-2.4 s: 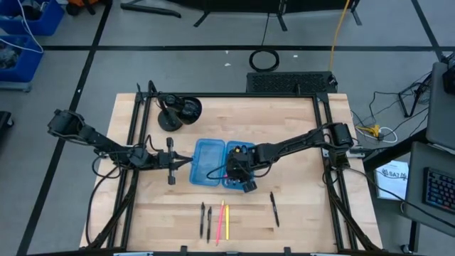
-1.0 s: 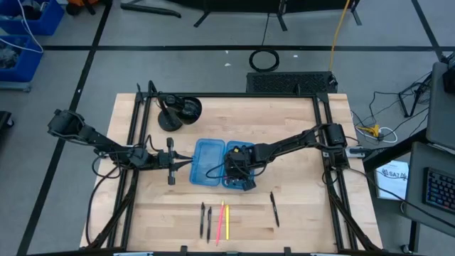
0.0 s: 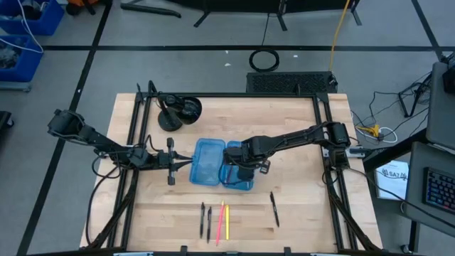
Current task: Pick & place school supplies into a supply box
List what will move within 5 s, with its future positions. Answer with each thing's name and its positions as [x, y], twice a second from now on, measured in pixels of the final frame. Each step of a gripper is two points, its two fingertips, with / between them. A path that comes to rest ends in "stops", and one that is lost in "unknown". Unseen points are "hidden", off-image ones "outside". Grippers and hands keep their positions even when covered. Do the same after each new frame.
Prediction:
robot's left gripper: [193, 159]/[193, 161] [193, 159]/[193, 161] [193, 159]/[193, 161] [193, 159]/[193, 161] [193, 159]/[193, 161] [193, 158]/[193, 160] [191, 171]/[191, 173] [194, 187]/[195, 189] [198, 210]/[200, 211] [201, 221]/[208, 225] [191, 223]/[202, 226]
robot's right gripper: [243, 164]/[242, 164] [240, 170]/[239, 170] [241, 172]/[239, 172] [242, 172]/[239, 170] [234, 162]/[232, 159] [253, 173]/[253, 172] [270, 154]/[270, 154] [270, 160]/[270, 160] [271, 164]/[271, 164] stops

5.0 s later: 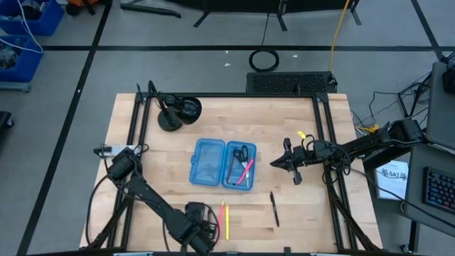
black pen: hidden hidden hidden hidden [208, 205] [219, 186] [230, 168] [232, 168] [233, 169] [235, 171] [236, 172]
robot's left gripper: [191, 223]/[202, 226] [197, 223]/[205, 225] [193, 223]/[197, 224] [198, 221]/[200, 222] [203, 212]/[204, 213] [219, 187]/[220, 188] [237, 161]/[238, 162] [235, 164]/[236, 164] [231, 166]/[232, 166] [232, 165]/[236, 167] [233, 154]/[237, 160]

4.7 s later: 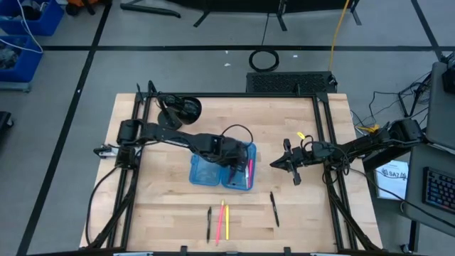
robot's left gripper: [232, 162]/[238, 165] [222, 167]/[222, 175] [202, 186]/[202, 186] [172, 163]/[172, 163] [180, 162]/[180, 163] stops
robot's right gripper: [271, 165]/[271, 165] [271, 165]/[271, 165] [271, 164]/[271, 163] [272, 161]/[272, 161] [260, 158]/[260, 158] [260, 174]/[260, 174] [266, 208]/[266, 208] [278, 224]/[278, 224] [273, 215]/[275, 214] [272, 211]/[281, 208] [277, 213]/[282, 210]

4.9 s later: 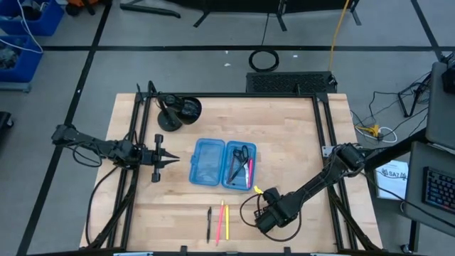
black pen: hidden hidden [268, 206] [260, 195] [243, 169] [238, 160] [240, 163] stops
robot's right gripper: [274, 213]/[280, 211] [282, 210]/[283, 210] [276, 208]/[276, 208] [256, 195]/[257, 195] [234, 160]/[235, 160] [242, 162]/[242, 162] [238, 165]/[239, 165] [237, 166]/[238, 166] [236, 164]/[239, 164] [231, 157]/[235, 156] [260, 139]/[261, 137]

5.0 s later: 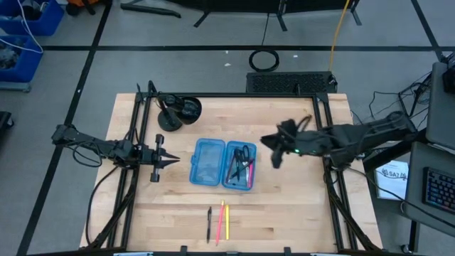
robot's left gripper: [180, 159]/[180, 161] [180, 159]/[180, 160] [181, 153]/[181, 155] [180, 146]/[180, 148] [178, 147]/[178, 149] [200, 180]/[201, 182] [226, 209]/[227, 211] [206, 208]/[208, 209] [210, 229]/[214, 231] [204, 226]/[214, 231] [203, 226]/[209, 229]
robot's right gripper: [260, 139]/[261, 137] [263, 160]/[263, 160] [274, 154]/[274, 154] [286, 154]/[286, 154] [285, 158]/[285, 158] stops

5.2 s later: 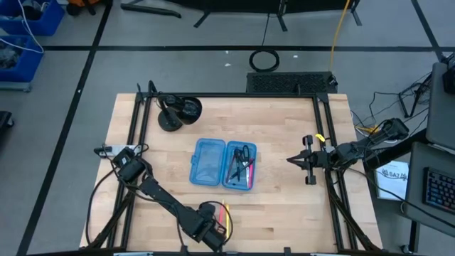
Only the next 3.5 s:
robot's left gripper: [204, 225]/[207, 226] [203, 220]/[204, 221] [217, 193]/[218, 194] [243, 172]/[244, 173] [235, 163]/[237, 163] [234, 164]/[235, 164] [232, 164]/[234, 165] [231, 167]/[233, 168]

